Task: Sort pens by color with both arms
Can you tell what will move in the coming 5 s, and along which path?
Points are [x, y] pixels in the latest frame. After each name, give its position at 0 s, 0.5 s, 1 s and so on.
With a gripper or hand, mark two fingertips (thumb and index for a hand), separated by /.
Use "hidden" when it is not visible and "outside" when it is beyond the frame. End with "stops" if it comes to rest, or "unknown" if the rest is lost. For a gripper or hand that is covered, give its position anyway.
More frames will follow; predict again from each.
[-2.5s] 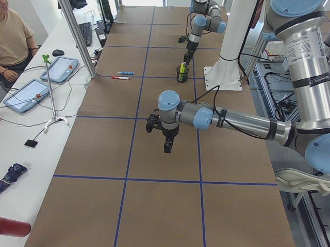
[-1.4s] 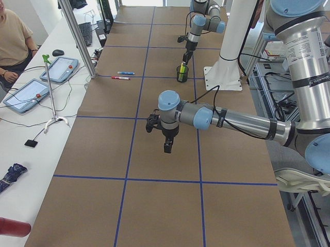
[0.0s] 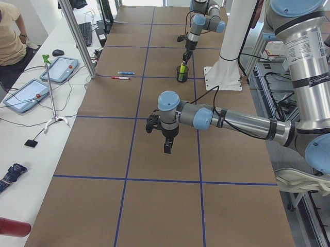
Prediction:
green highlighter pen: [181, 71] [181, 71] [181, 68] [180, 65] [178, 62] [164, 63] [151, 63] [139, 66] [129, 70] [119, 74] [119, 81]
hand on the left: outside outside outside outside [20, 72]/[20, 76] [21, 72]/[21, 75] [22, 71]/[22, 75] [23, 69]/[24, 72] [25, 65]/[26, 68] [27, 61]/[29, 63] [33, 55]/[36, 56]
hand on the right: [22, 43]/[24, 46] [23, 48]/[26, 52] [24, 51]/[27, 56] [25, 54]/[28, 59] [25, 57]/[28, 61] [27, 55]/[29, 59] [28, 53]/[29, 57] [29, 50]/[30, 54] [32, 44]/[31, 48] [34, 39]/[33, 42] [37, 39]/[35, 43]
robot's right gripper: [183, 66]/[185, 65] [184, 66]/[185, 65] [184, 64]/[184, 63] [182, 59]/[183, 58] [180, 53]/[181, 53] [171, 51]/[172, 51] [156, 53]/[157, 53] [140, 60]/[141, 60] [128, 64]/[130, 65] [123, 69]/[125, 70] [122, 72]/[124, 73]

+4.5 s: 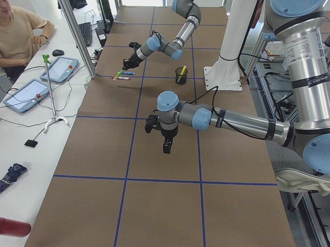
green highlighter pen: [119, 75] [119, 81] [119, 88] [119, 94] [117, 97] [116, 100] stops
hand on the left: [27, 61]/[29, 63] [33, 54]/[36, 56] [40, 48]/[43, 48] [46, 41]/[50, 40] [47, 40]/[51, 40] stops
hand on the right: [35, 39]/[33, 42] [37, 39]/[36, 43] [39, 39]/[38, 43] [41, 40]/[41, 44] stops
robot's left gripper: [168, 152]/[172, 138] [168, 152]/[172, 137] [168, 152]/[172, 137] [168, 151]/[172, 136] [159, 140]/[163, 126] [141, 114]/[144, 101] [138, 93]/[139, 80] [148, 76]/[147, 65] [163, 71]/[160, 62] [174, 67]/[171, 60] [175, 66]/[175, 59]
robot's right gripper: [123, 69]/[125, 70] [122, 72]/[124, 73] [126, 76]/[129, 77] [125, 77]/[133, 77] [122, 67]/[131, 66] [123, 54]/[130, 51] [129, 39]/[133, 36] [135, 29]/[136, 25] [140, 27]/[140, 23] stops

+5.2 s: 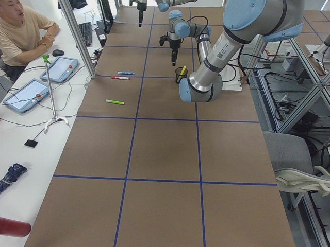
robot's left gripper: [174, 66]/[176, 60] [177, 68]/[179, 61] [181, 69]/[182, 63] [183, 69]/[185, 64] [183, 70]/[185, 66] [184, 71]/[185, 67] [184, 70]/[186, 67] [185, 70]/[186, 67] [185, 70]/[186, 68] [185, 69]/[186, 67] [185, 67]/[186, 66]

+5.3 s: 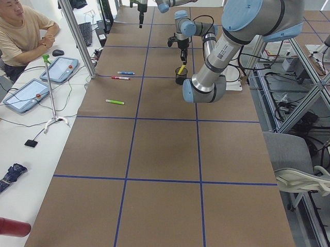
yellow highlighter pen: [180, 71] [179, 70] [177, 65] [165, 64] [146, 68] [128, 73] [116, 85] [105, 97] [100, 105] [108, 104] [109, 104]
hand on the left: [48, 39]/[53, 38] [48, 39]/[53, 38] [48, 39]/[53, 38] [41, 34]/[44, 33] [26, 26]/[28, 23] [12, 19]/[12, 14] [11, 20]/[10, 15] [10, 21]/[8, 17] stops
robot's left gripper: [185, 65]/[185, 64] [184, 64]/[184, 63] [183, 59]/[183, 58] [172, 57]/[173, 55] [151, 63]/[152, 61] [135, 70]/[136, 68] [120, 84]/[121, 83] [106, 101]/[107, 99] [108, 106]/[109, 105] [114, 106]/[115, 104] [113, 106]/[118, 101]
robot's right gripper: [141, 29]/[141, 25] [141, 29]/[141, 25] [141, 29]/[141, 24] [141, 29]/[141, 25] [142, 27]/[142, 22] [145, 17]/[144, 12] [149, 10]/[147, 4] stops

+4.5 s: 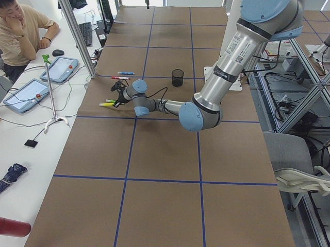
robot's left gripper: [114, 106]/[116, 104] [113, 106]/[118, 101] [110, 106]/[118, 98] [117, 106]/[124, 97] [132, 110]/[139, 100] [141, 144]/[147, 129] [147, 160]/[150, 144] [144, 167]/[149, 149] [145, 170]/[150, 152] [141, 167]/[147, 150] [141, 168]/[147, 150]
robot's right gripper: [149, 9]/[147, 4] [148, 9]/[147, 4] [148, 10]/[147, 5] [148, 11]/[146, 6] [149, 10]/[147, 5] [153, 3]/outside outside stops

